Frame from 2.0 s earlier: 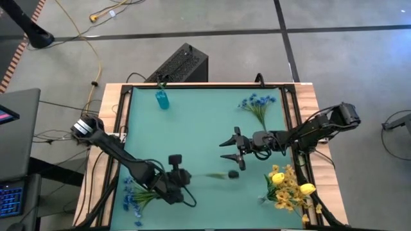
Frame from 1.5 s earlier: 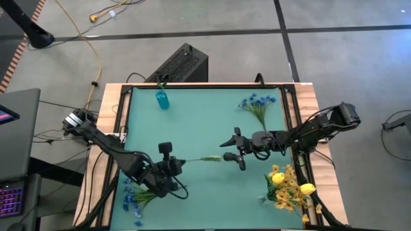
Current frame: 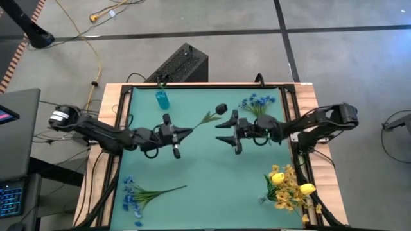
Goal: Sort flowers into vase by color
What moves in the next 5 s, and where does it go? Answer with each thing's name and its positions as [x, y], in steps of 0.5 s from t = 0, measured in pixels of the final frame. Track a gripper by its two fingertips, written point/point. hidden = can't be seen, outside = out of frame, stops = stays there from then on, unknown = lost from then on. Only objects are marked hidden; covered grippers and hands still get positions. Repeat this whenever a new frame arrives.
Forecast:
black tulip: [209, 117] [212, 118] [212, 115] [209, 112] [209, 108] [203, 111] [197, 113] [192, 115] stops
robot's left gripper: [193, 130]/[193, 130] [200, 132]/[200, 132] [198, 125]/[198, 125] [197, 122]/[197, 122] [197, 120]/[197, 120] [197, 120]/[197, 120] [198, 121]/[198, 122] [193, 117]/[195, 124] [195, 118]/[196, 124] [196, 119]/[197, 123] [197, 121]/[197, 121]
robot's right gripper: [216, 138]/[215, 127] [202, 134]/[200, 123] [201, 129]/[200, 119] [192, 133]/[191, 123] [191, 132]/[190, 122] [189, 127]/[189, 123] [189, 127]/[189, 127] [192, 132]/[192, 132] stops

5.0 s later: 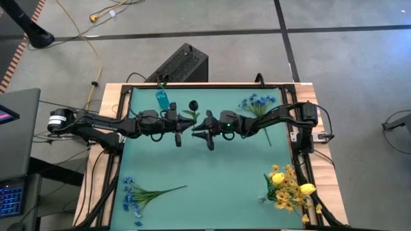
black tulip: [193, 116] [173, 97] [144, 76] [145, 69] [146, 62] [150, 64] [152, 67] [155, 69] [157, 72] stops
black tulip: [162, 83] [162, 83] [162, 83] [162, 83] [162, 83] [162, 83] [162, 84] [164, 92] [165, 97] [165, 101] [161, 90]
robot's left gripper: [197, 121]/[197, 121] [180, 103]/[180, 103] [149, 80]/[149, 80] [147, 70]/[147, 70] [151, 69]/[151, 69] [154, 71]/[154, 71] [156, 75]/[156, 75] [160, 78]/[160, 78] [161, 81]/[161, 81] [161, 81]/[161, 81] [157, 81]/[157, 81]
robot's right gripper: [192, 134]/[192, 130] [195, 132]/[196, 120] [195, 130]/[196, 119] [196, 133]/[197, 121] stops

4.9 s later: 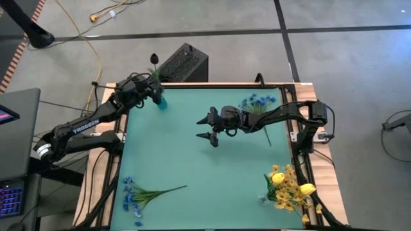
black tulip: [156, 74] [160, 76] [160, 77] [161, 78] [157, 80] [153, 86] stops
blue glass vase: [161, 99] [158, 101] [158, 101] [158, 101] [155, 105] stops
robot's left gripper: [157, 81]/[157, 81] [160, 84]/[160, 84] [159, 85]/[159, 85] [160, 87]/[160, 87] [156, 88]/[156, 88] [157, 93]/[157, 93] [150, 94]/[154, 97] [144, 101]/[147, 105] [152, 117]/[154, 121] [157, 126]/[158, 131] [164, 121]/[165, 126]
robot's right gripper: [196, 135]/[197, 124] [196, 137]/[197, 126] [197, 138]/[198, 126] [197, 138]/[198, 126] [197, 138]/[198, 126] [197, 139]/[198, 128] [197, 139]/[198, 128] [197, 141]/[198, 130] [201, 146]/[201, 134] [234, 126]/[240, 117] [255, 118]/[264, 112]

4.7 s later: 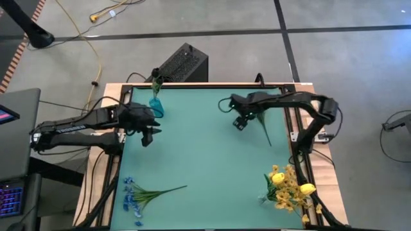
blue flower bunch: [259, 112] [258, 113] [256, 113] [240, 109] [210, 100] [204, 104] [202, 117] [198, 120] [193, 118] [191, 115] [180, 106]
robot's left gripper: [160, 126]/[161, 130] [166, 121]/[167, 126] [168, 124]/[169, 129] [170, 124]/[171, 130] [173, 127]/[173, 132] [188, 132]/[187, 138] [204, 128]/[204, 135] [205, 127]/[205, 133] [205, 129]/[205, 132] [205, 128]/[205, 128] [191, 110]/[192, 111]
robot's right gripper: [244, 121]/[251, 113] [257, 119]/[267, 114] [256, 122]/[265, 118] [245, 119]/[245, 119] [215, 108]/[215, 107] [208, 114]/[208, 113] [207, 128]/[206, 127] [202, 129]/[202, 128] [199, 126]/[199, 125] [200, 131]/[198, 126] [206, 128]/[204, 116]

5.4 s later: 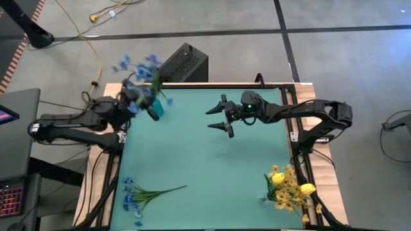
blue flower bunch: [143, 82] [137, 71] [137, 68] [138, 70] [142, 74] [145, 79] [145, 83] [148, 87] [145, 88] stops
robot's left gripper: [161, 86]/[162, 86] [147, 76]/[147, 76] [146, 77]/[146, 77] [147, 79]/[147, 79] [149, 84]/[149, 84] [151, 89]/[151, 89] [152, 93]/[153, 93] [152, 94]/[156, 96] [148, 96]/[153, 99] [147, 100]/[150, 104] [140, 112]/[143, 116]
robot's right gripper: [208, 126]/[206, 114] [208, 128]/[207, 116] [209, 128]/[207, 116] [209, 130]/[208, 118] [210, 130]/[208, 118] [210, 130]/[208, 118] [209, 130]/[208, 118] [209, 129]/[208, 118] [209, 129]/[208, 118] [209, 134]/[207, 123] [208, 147]/[206, 135]

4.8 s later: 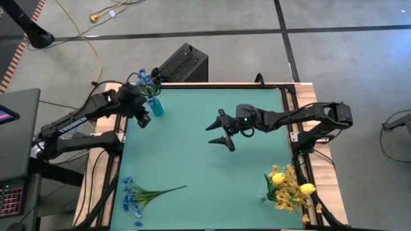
blue flower bunch: [145, 197] [145, 197] [145, 197] [145, 197] [145, 197] [148, 198] [156, 194] [157, 192] [157, 192] [157, 192] [157, 187]
robot's left gripper: [145, 108]/[148, 112] [132, 117]/[135, 121] [142, 129]/[143, 133] [147, 130]/[148, 136] [148, 130]/[148, 136] [148, 130]/[148, 136] [147, 130]/[147, 136] [145, 131]/[145, 136] [149, 136]/[149, 141] stops
robot's right gripper: [208, 142]/[206, 131] [206, 150]/[203, 137] [186, 163]/[184, 151] [174, 186]/[171, 174] [177, 192]/[175, 181] [179, 185]/[179, 185] [185, 179]/[185, 179] [191, 162]/[191, 162] [179, 181]/[177, 176] [178, 192]/[175, 182] [180, 187]/[179, 186]

